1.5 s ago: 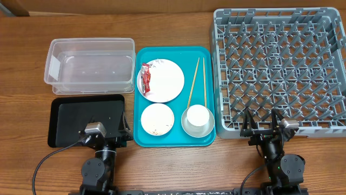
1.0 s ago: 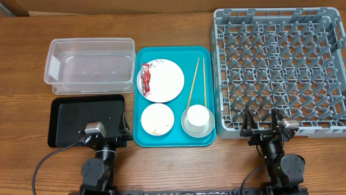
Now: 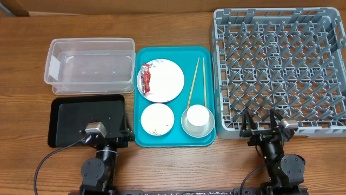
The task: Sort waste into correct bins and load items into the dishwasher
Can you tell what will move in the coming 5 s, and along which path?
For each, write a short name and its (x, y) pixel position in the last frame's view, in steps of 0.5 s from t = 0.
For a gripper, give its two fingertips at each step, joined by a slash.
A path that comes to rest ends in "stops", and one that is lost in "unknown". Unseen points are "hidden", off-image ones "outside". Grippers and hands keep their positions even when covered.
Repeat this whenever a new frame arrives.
white cup: (198, 116) (198, 116) (198, 116) (198, 116) (198, 116) (198, 116) (188, 93) (191, 89) (191, 92) (214, 95) (242, 108)
robot's left gripper: (99, 116)/(126, 113) (120, 114)/(143, 120) (131, 105)/(155, 110) (172, 116)/(194, 121) (184, 110)/(197, 113) (188, 112)/(190, 113) (175, 89)/(175, 89) (180, 86)/(180, 86) (182, 88)/(182, 88) (177, 89)/(185, 87) (167, 91)/(184, 89)
robot's right gripper: (245, 111)/(270, 109) (231, 120)/(252, 111) (238, 115)/(262, 110) (235, 106)/(259, 104) (237, 105)/(261, 105) (237, 106)/(261, 107) (235, 104)/(259, 103) (199, 107)/(210, 92) (192, 107)/(197, 96) (220, 97)/(229, 93) (241, 115)/(256, 121)

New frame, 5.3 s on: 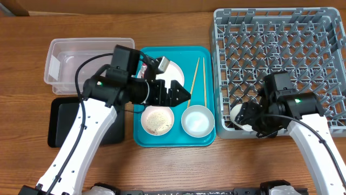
white cup: (242, 116) (235, 117) stops
pink bowl: (157, 119) (157, 119) (157, 120) (155, 120) (146, 113) (118, 110) (111, 106) (111, 105) (114, 105) (127, 109) (150, 120)
white rice: (157, 122) (157, 122) (157, 122) (155, 123) (146, 116) (111, 121) (101, 126) (101, 127) (102, 126) (102, 123) (102, 121)
robot's left gripper: (169, 98)/(190, 97) (157, 107)/(183, 108) (163, 120)/(177, 122) (170, 124)/(170, 124) (163, 109)/(163, 109) (118, 100)/(118, 100) (108, 97)/(108, 97) (106, 96)/(106, 96) (111, 99)/(111, 99) (133, 107)/(133, 107) (169, 122)/(169, 122)
robot's right gripper: (236, 120)/(255, 128) (236, 88)/(259, 96) (234, 84)/(256, 90) (234, 85)/(256, 92) stops

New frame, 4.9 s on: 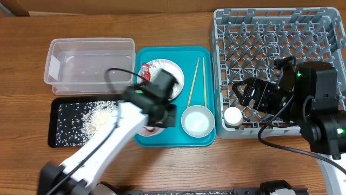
crumpled white napkin: (161, 77) (161, 77) (161, 77) (161, 77) hidden hidden hidden (102, 74) stops
red wrapper: (146, 79) (146, 79) (146, 79) hidden hidden (149, 82) (150, 84) (151, 85) (153, 88) (152, 88) hidden
robot's left gripper: (166, 121)/(166, 121) (160, 117)/(173, 117) (153, 69)/(176, 70) (165, 85)/(173, 86) (170, 77)/(171, 77) (129, 58)/(129, 58) (140, 63)/(155, 63) (150, 84)/(159, 86) (156, 85)/(156, 85) (147, 85)/(159, 83) (154, 95)/(154, 95)
robot's right gripper: (233, 87)/(256, 94) (233, 88)/(256, 95) (233, 89)/(256, 96) (231, 90)/(254, 97) (232, 92)/(255, 96) (235, 95)/(259, 95) (235, 95)/(259, 96) (235, 96)/(259, 96) stops

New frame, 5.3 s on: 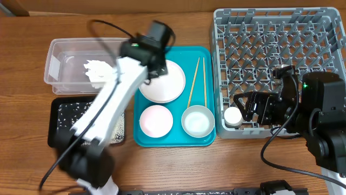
robot's left gripper: (147, 70)/(147, 70) (105, 74)/(117, 68) (115, 76)/(131, 75) (91, 91)/(128, 90) (92, 91)/(128, 90) (75, 89)/(116, 93) (103, 110)/(134, 117) (117, 113)/(144, 122) stops
robot's right gripper: (235, 98)/(259, 99) (235, 99)/(259, 99) (240, 90)/(264, 93) (239, 90)/(266, 93) (234, 85)/(260, 90) (229, 84)/(254, 90) (228, 84)/(253, 90) (228, 84)/(253, 90) (228, 83)/(253, 90) (185, 106)/(204, 102) (163, 115)/(175, 111)

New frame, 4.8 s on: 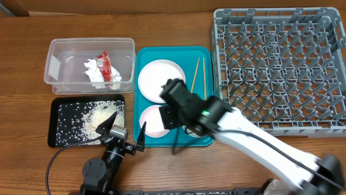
pink bowl: (156, 121) (156, 121) (156, 121) (203, 79) (243, 47) (258, 55) (272, 63) (276, 67) (273, 65) (280, 61) (280, 62)
robot's right gripper: (164, 115)/(180, 110) (167, 117)/(174, 114) (172, 117)/(174, 116) (189, 86)/(189, 86) (283, 59)/(283, 59) (302, 73)/(302, 73) (289, 76)/(290, 76) (282, 74)/(282, 74) (268, 76)/(268, 76) (280, 68)/(280, 68) (286, 75)/(286, 75)

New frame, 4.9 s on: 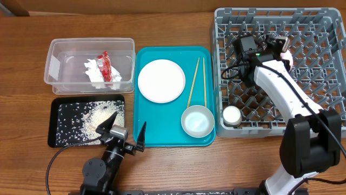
pink bowl: (284, 60) (269, 68) (259, 74) stops
grey bowl: (197, 121) (197, 121) (197, 121) (197, 121) (195, 121) (190, 123) (185, 125) hidden hidden (325, 60) (323, 66)
robot's right gripper: (288, 71)/(288, 71) (271, 87)/(279, 87) (199, 90)/(215, 92) (190, 109)/(204, 101) (193, 111)/(200, 102) (193, 116)/(198, 110) (195, 112)/(195, 111) (218, 66)/(218, 66) (317, 58)/(317, 59) (328, 72)/(328, 72) (325, 80)/(325, 80)

